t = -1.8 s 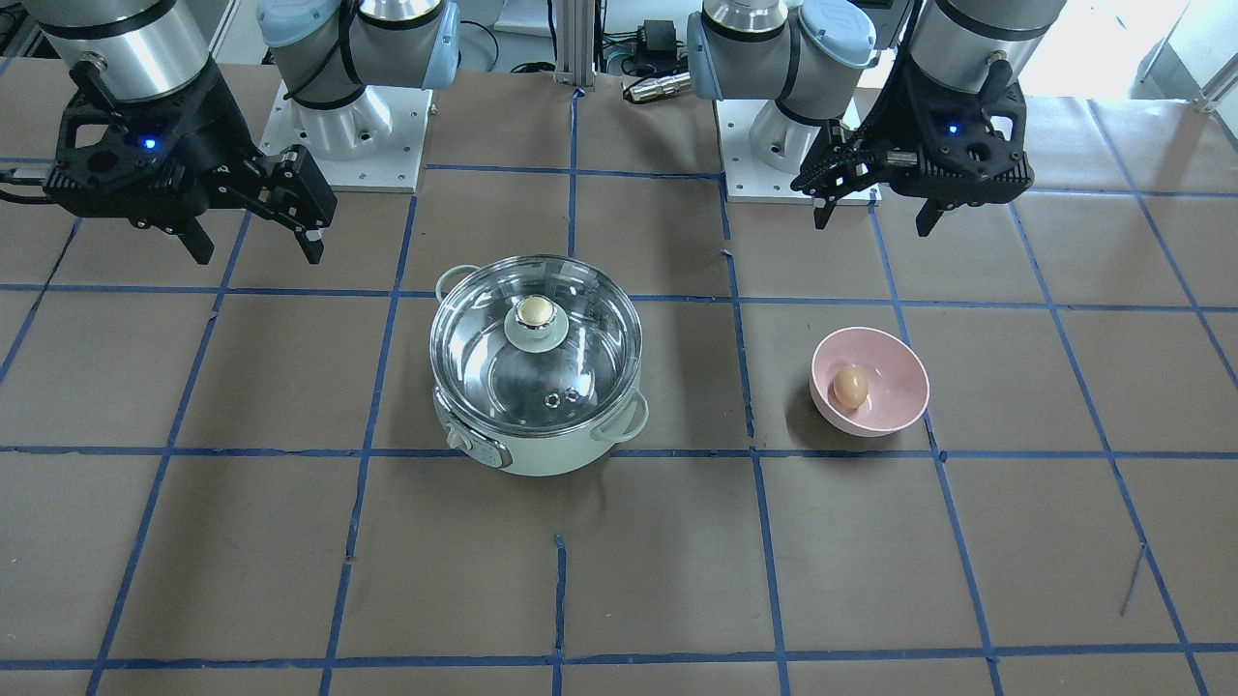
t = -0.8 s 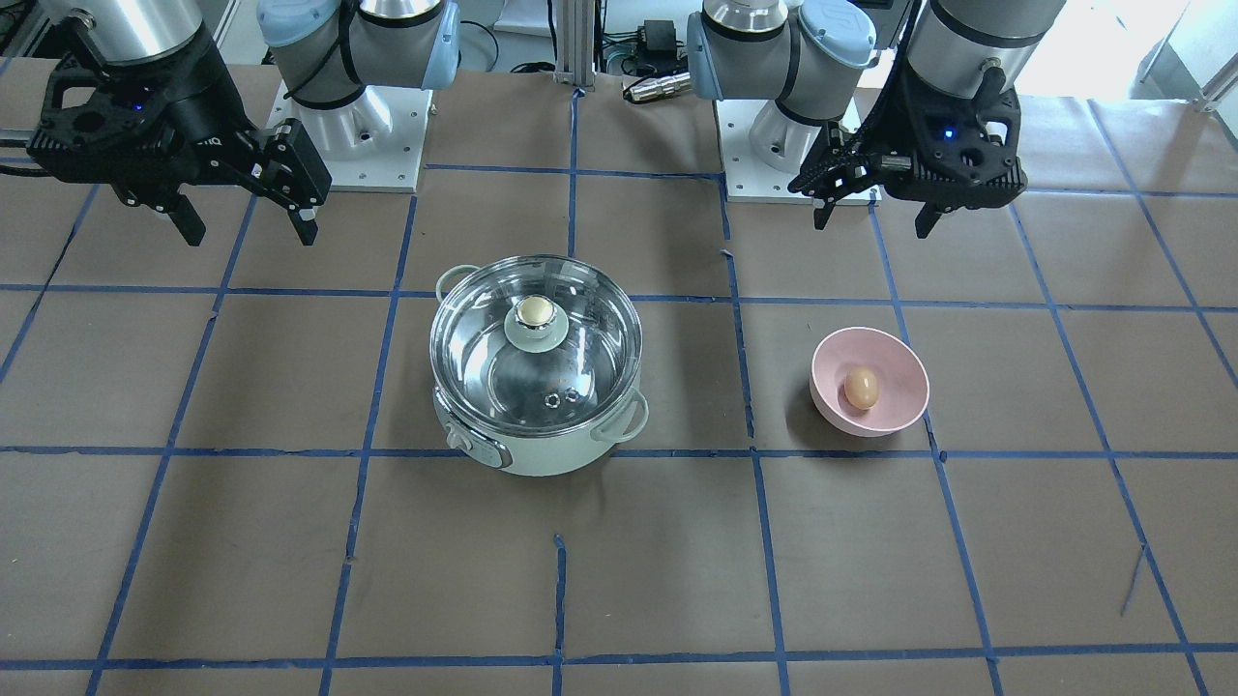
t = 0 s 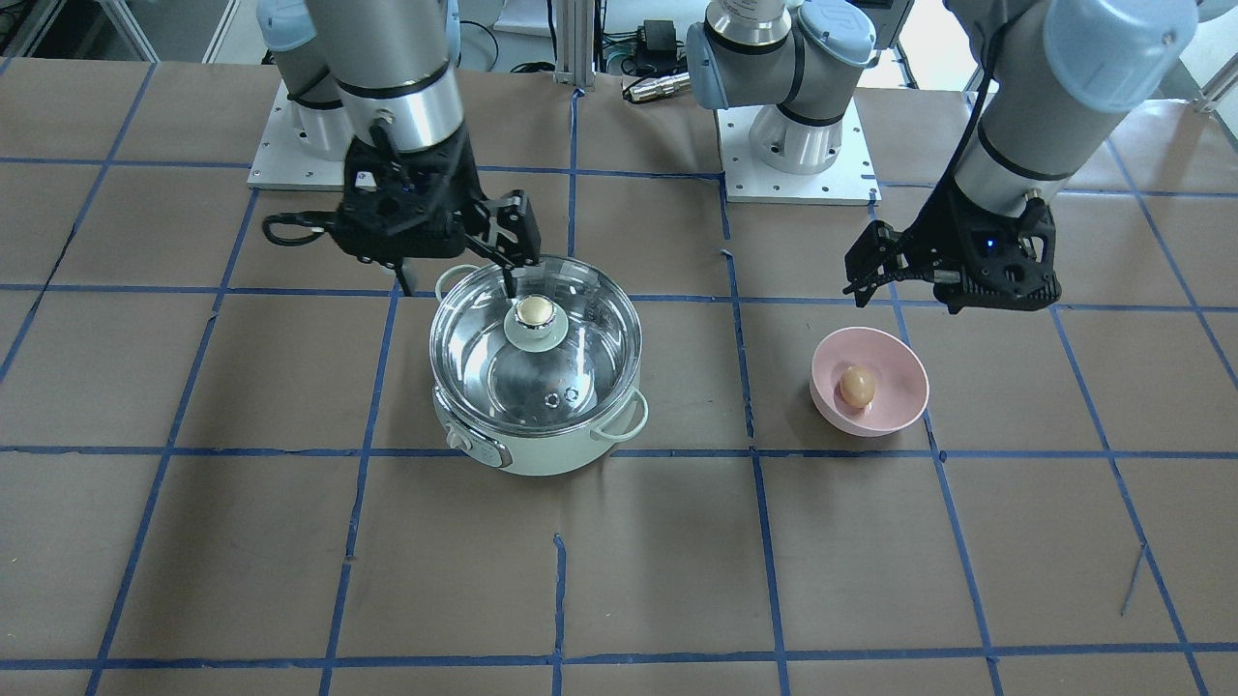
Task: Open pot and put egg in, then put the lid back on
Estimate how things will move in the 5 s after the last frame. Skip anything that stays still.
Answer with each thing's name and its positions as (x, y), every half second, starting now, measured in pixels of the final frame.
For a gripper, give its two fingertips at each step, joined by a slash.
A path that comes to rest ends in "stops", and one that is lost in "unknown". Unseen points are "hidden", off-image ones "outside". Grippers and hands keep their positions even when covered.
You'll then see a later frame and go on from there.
glass pot lid: (536, 340) (536, 340) (535, 340) (535, 340) (534, 340) (504, 326) (379, 282) (308, 256) (273, 242) stops
robot's left gripper: (944, 306)/(859, 300) (930, 358)/(855, 355) (919, 380)/(850, 375) (905, 391)/(838, 382) (903, 391)/(837, 382) (900, 389)/(834, 380) (889, 388)/(825, 378) stops
robot's right gripper: (504, 293)/(411, 289) (571, 323)/(489, 318) (573, 334)/(495, 329) (566, 334)/(504, 329) (551, 329)/(511, 326) (529, 318)/(485, 314) (403, 273)/(354, 268) (293, 227)/(242, 222) (285, 223)/(232, 220) stops

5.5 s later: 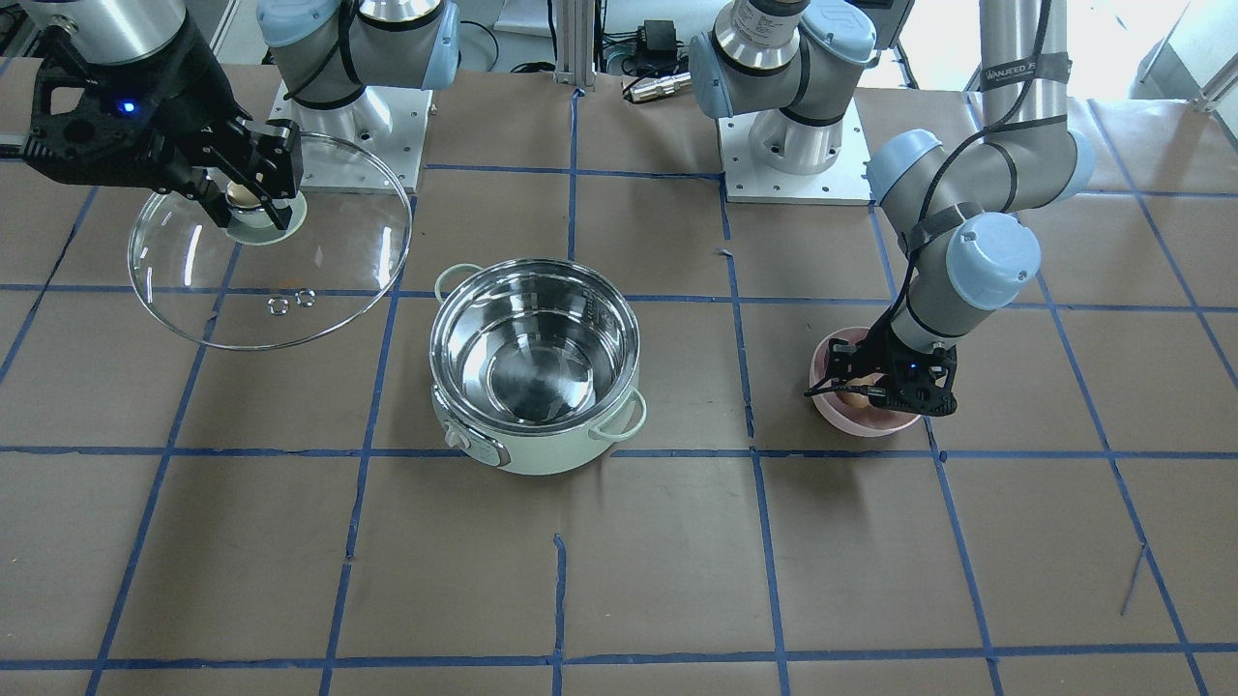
brown egg: (855, 392) (856, 392) (854, 392) (824, 381) (793, 370) (721, 365) (622, 364) (560, 372) (545, 389) (527, 402) (513, 410)
robot's left gripper: (874, 392)/(832, 386) (869, 393)/(836, 389) (870, 394)/(839, 389) (887, 390)/(854, 386) (848, 378)/(812, 374) (705, 361)/(667, 359) (612, 364)/(575, 364) (576, 365)/(540, 366) (553, 389)/(518, 392) (540, 398)/(505, 401) (544, 400)/(492, 406)

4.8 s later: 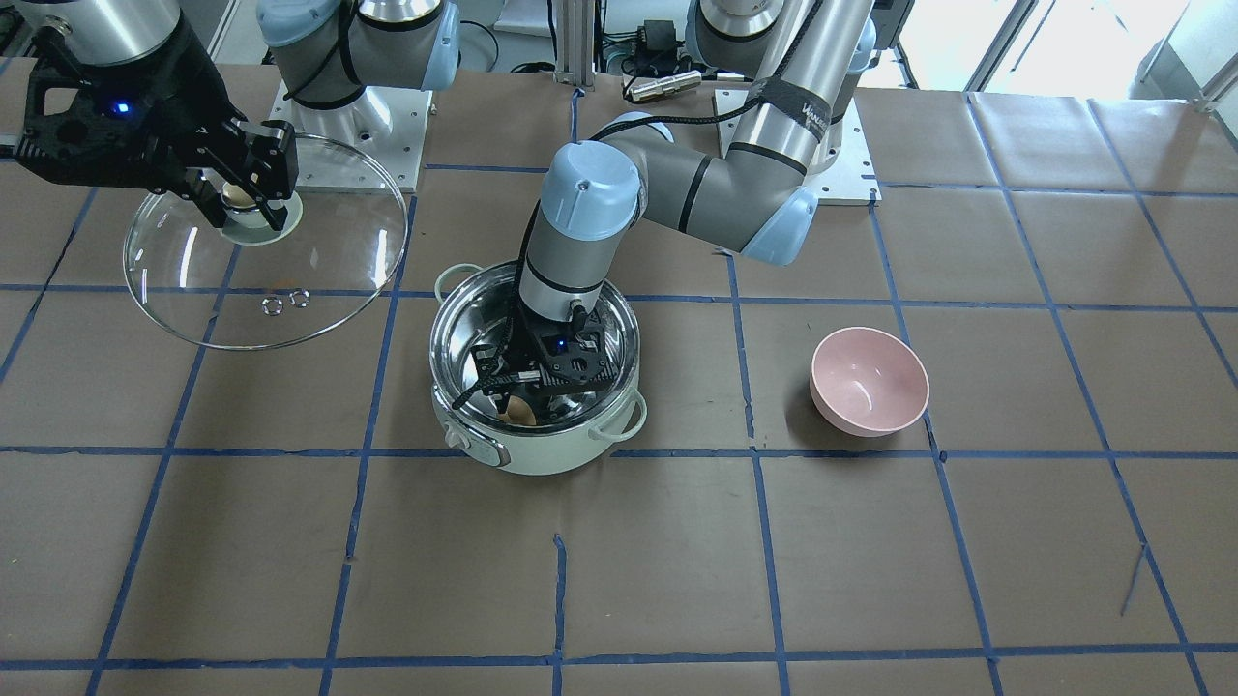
glass pot lid: (265, 242) (271, 242) (329, 258) (403, 285) (463, 313) (523, 340) (536, 345) stops
robot's left gripper: (537, 403)/(500, 408) (576, 392)/(503, 400) (682, 357)/(607, 367) (802, 294)/(719, 294) (878, 246)/(785, 238) (895, 238)/(802, 226) (910, 231)/(816, 226) stops
robot's right gripper: (278, 223)/(226, 220) (279, 222)/(227, 219) (322, 232)/(270, 230) (488, 290)/(440, 287) (560, 334)/(518, 331) (554, 341)/(513, 338) stops

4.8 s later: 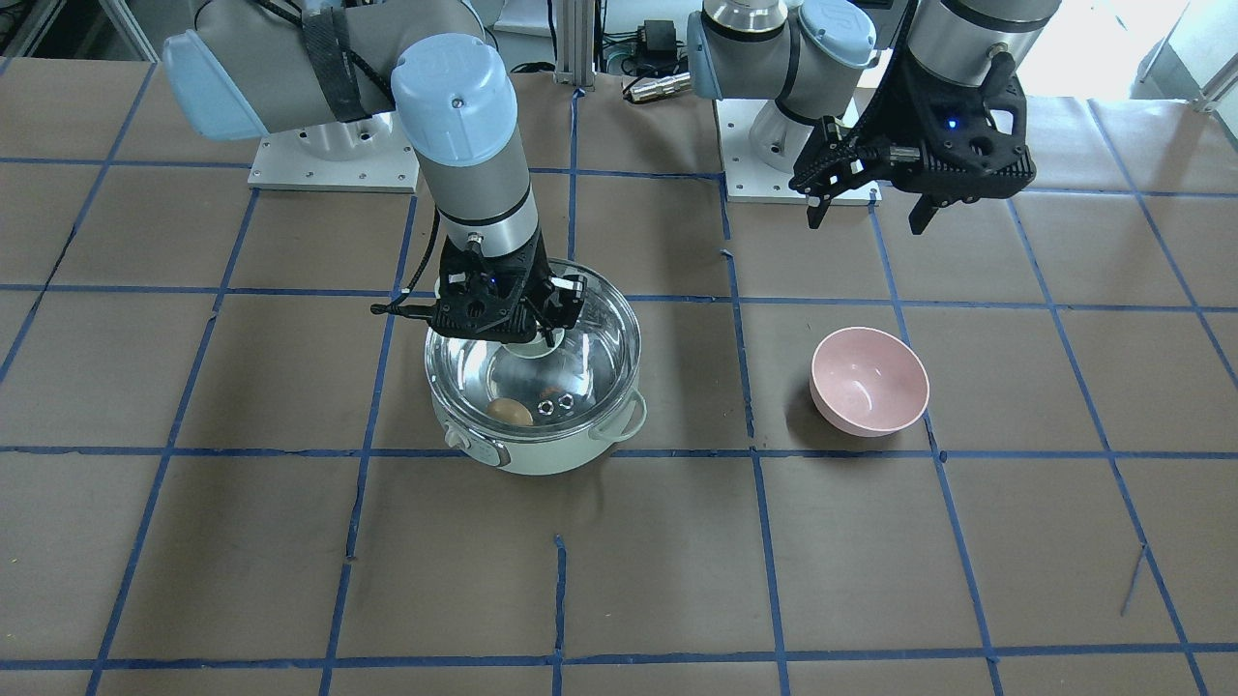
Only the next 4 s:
robot's right gripper: (547, 339)/(507, 336) (551, 336)/(510, 332) (548, 331)/(508, 327) (546, 330)/(507, 326) (547, 330)/(508, 326) (548, 331)/(508, 327) (561, 333)/(491, 326) (489, 341)/(402, 328) (312, 275)/(213, 260)

